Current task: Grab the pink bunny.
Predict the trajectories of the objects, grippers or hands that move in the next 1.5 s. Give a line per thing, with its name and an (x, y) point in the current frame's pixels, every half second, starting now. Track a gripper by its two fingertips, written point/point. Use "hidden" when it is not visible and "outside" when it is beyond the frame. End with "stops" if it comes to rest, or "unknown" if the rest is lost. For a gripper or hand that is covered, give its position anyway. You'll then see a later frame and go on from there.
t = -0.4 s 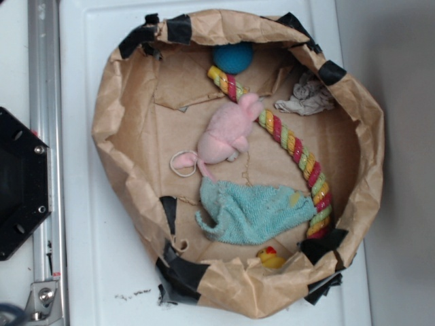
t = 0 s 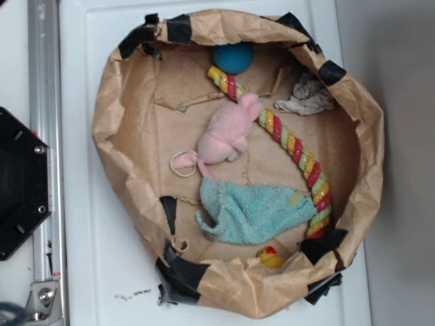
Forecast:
pink plush bunny: (226, 132) (226, 132) (223, 120) (232, 112)
robot's right gripper: outside (157, 93)/(156, 166) (190, 113)/(218, 165) (218, 104)/(240, 142)

